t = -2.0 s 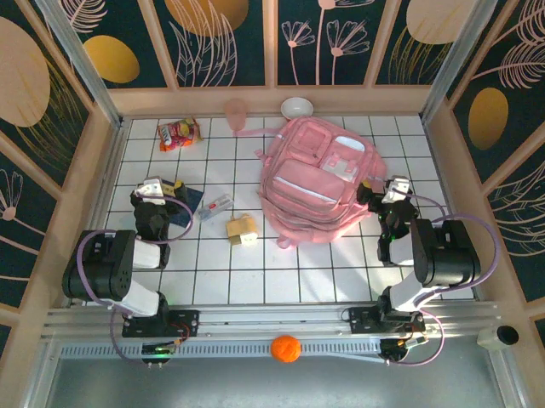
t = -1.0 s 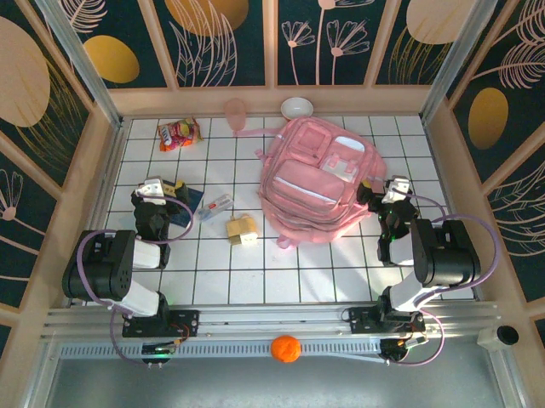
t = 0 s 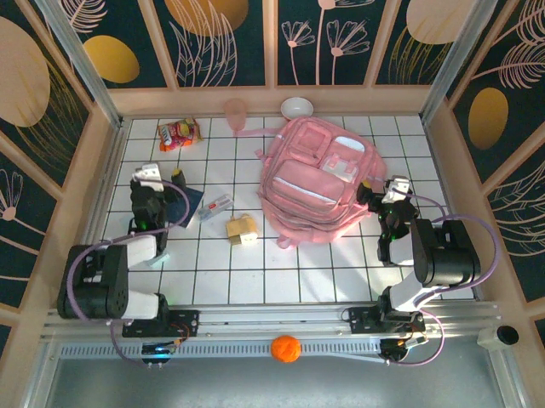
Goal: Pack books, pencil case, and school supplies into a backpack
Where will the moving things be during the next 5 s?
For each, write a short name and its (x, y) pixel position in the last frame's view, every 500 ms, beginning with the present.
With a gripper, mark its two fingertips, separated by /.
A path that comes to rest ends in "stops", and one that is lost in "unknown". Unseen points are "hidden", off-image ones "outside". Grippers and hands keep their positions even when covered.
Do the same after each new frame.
pink backpack: (320, 180) (320, 180) (317, 180) (313, 183) (310, 186) (307, 188) (307, 187) (304, 186) (298, 183) stops
robot's left gripper: (147, 173)/(175, 169) (201, 153)/(215, 152) (259, 175)/(266, 175) (254, 196)/(256, 195) (244, 175)/(256, 179) (288, 196)/(290, 215) (298, 204)/(297, 219) (291, 192)/(291, 193) (281, 175)/(281, 176) (281, 163)/(281, 164) (281, 164)/(281, 165)
robot's right gripper: (368, 182)/(398, 184) (377, 151)/(405, 160) (354, 190)/(366, 200) (334, 196)/(345, 204) (359, 185)/(373, 196) (374, 183)/(392, 193) (374, 182)/(393, 192) (363, 195)/(380, 196) (355, 205)/(368, 198) (351, 210)/(360, 201) (347, 203)/(353, 195)

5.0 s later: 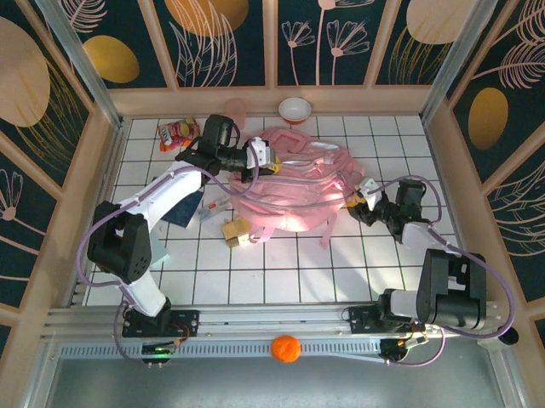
robot's left gripper: (281, 164)/(281, 165) (282, 163)/(282, 163) (283, 160)/(284, 161) (288, 158)/(288, 159) (289, 165)/(289, 165) (288, 159)/(288, 160) (287, 158)/(287, 159) (286, 161)/(286, 162) (291, 166)/(292, 166) (299, 163)/(300, 163) (309, 157)/(310, 157)
robot's right gripper: (347, 203)/(353, 195) (350, 198)/(350, 198) (342, 195)/(342, 195) (321, 202)/(321, 202) (317, 200)/(318, 199) (313, 199)/(313, 199) (299, 204)/(299, 204) (300, 208)/(300, 208) (298, 209)/(298, 209) (293, 210)/(293, 210) (295, 213)/(295, 213)

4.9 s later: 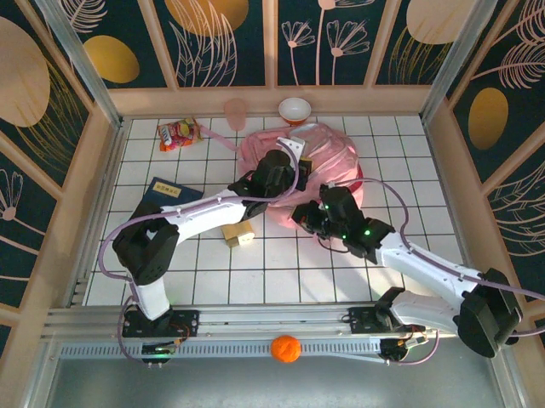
pink backpack: (301, 176) (308, 178) (318, 178) (323, 177) (321, 177) (318, 179) (310, 181) (308, 188) (309, 193) stops
robot's left gripper: (309, 159)/(309, 159) (316, 161)/(316, 161) (323, 148)/(324, 147) (326, 141)/(326, 141) (325, 143)/(325, 143) (323, 146)/(324, 146) (316, 149)/(317, 149) (320, 157)/(321, 158) (320, 164)/(325, 169) (288, 164)/(305, 182) (263, 207)/(275, 226)
robot's right gripper: (293, 213)/(293, 213) (297, 218)/(297, 218) (295, 221)/(295, 221) (292, 220)/(292, 220) (282, 215)/(282, 215) (274, 214)/(286, 219) (304, 203)/(323, 209) (323, 181)/(337, 188) (327, 169)/(334, 177) (332, 172)/(332, 172) (329, 156)/(330, 156)

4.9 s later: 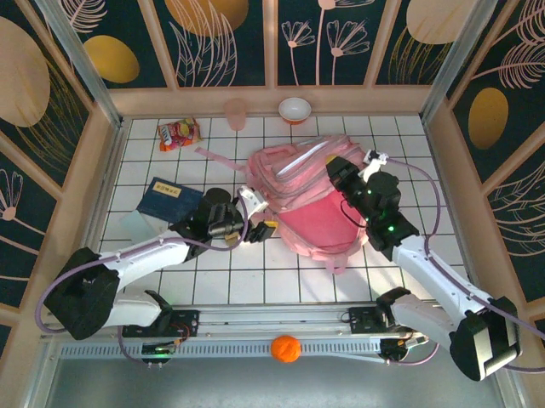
robot's left gripper: (263, 203)/(276, 222) (265, 203)/(276, 220) (272, 210)/(274, 213) (275, 217)/(275, 218) (271, 209)/(278, 227) (280, 215)/(285, 226) (281, 217)/(281, 217) (268, 207)/(269, 207) (257, 186)/(259, 188) (255, 167)/(272, 174) (253, 188)/(270, 187)
robot's right gripper: (330, 158)/(331, 158) (328, 153)/(328, 154) (329, 154)/(330, 154) (332, 154)/(332, 154) (332, 152)/(332, 153) (331, 152)/(332, 153) (331, 152)/(332, 153) (332, 153)/(333, 153) (337, 149)/(337, 150) (335, 164)/(335, 165) (326, 198)/(336, 209)

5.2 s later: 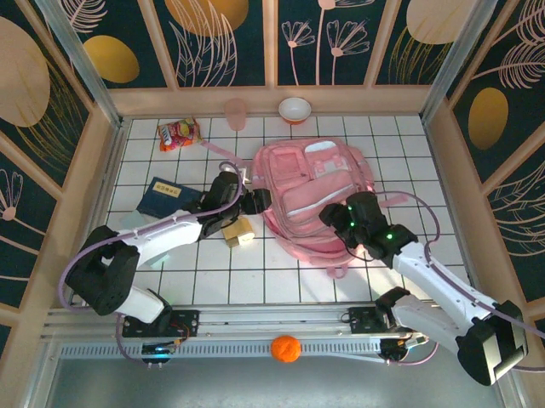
pink backpack: (313, 201) (321, 207) (326, 200) stops
dark blue book: (170, 201) (170, 201) (170, 201) (170, 201) (170, 201) (170, 201) (170, 201) (170, 201) (170, 199) (170, 192) (171, 186)
robot's left gripper: (254, 196)/(269, 194) (265, 198)/(276, 196) (270, 185)/(270, 185) (268, 178)/(268, 178) (225, 149)/(243, 145) (171, 198)/(184, 185) (163, 219)/(170, 203) (165, 223)/(172, 208) (166, 218)/(173, 204) (162, 208)/(169, 194) (164, 188)/(169, 176)
robot's right gripper: (324, 215)/(338, 227) (325, 224)/(345, 233) (325, 225)/(344, 236) (333, 238)/(354, 248) (280, 198)/(299, 202) (210, 174)/(224, 173) (197, 186)/(210, 182) (195, 188)/(205, 185) (197, 193)/(200, 191) stops

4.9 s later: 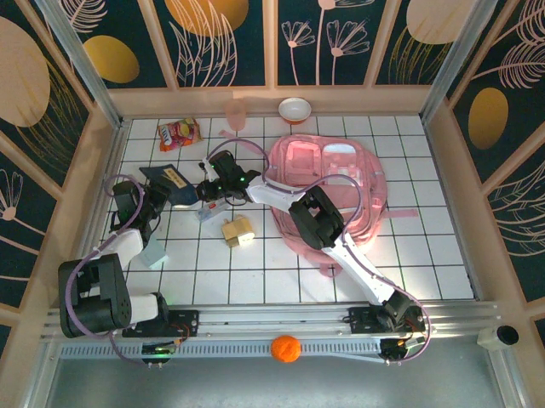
dark blue book: (170, 185) (175, 188) (179, 191) (183, 194) (183, 194) (184, 192) (179, 187) (173, 181) (204, 169) (237, 156) (256, 152)
robot's left gripper: (163, 192)/(168, 180) (165, 183)/(170, 171) (165, 189)/(170, 178) (167, 211)/(176, 197) (165, 213)/(173, 202) (171, 207)/(178, 197) (179, 197)/(184, 188) (168, 192)/(170, 191) (186, 155)/(188, 155) (228, 166)/(228, 168) (233, 171)/(233, 173)
robot's right gripper: (198, 193)/(200, 192) (197, 194)/(199, 193) (202, 197)/(203, 196) (210, 201)/(211, 200) (210, 201)/(210, 201) (211, 199)/(212, 199) (209, 201)/(210, 200) (208, 200)/(216, 199) (235, 157)/(249, 153) (267, 170)/(282, 160) (265, 179)/(273, 164)

